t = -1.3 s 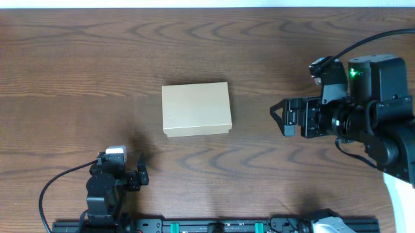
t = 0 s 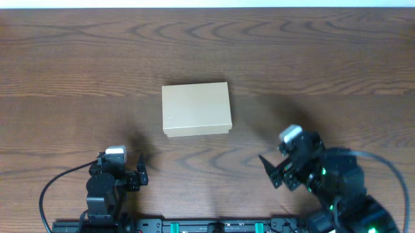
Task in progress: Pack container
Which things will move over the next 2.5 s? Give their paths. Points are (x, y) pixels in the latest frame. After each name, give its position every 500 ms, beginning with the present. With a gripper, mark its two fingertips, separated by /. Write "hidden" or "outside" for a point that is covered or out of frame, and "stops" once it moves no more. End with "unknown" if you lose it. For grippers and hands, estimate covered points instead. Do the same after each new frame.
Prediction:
robot's right gripper: (260, 158)/(290, 134) (258, 172)/(285, 152) (253, 173)/(280, 156) stops

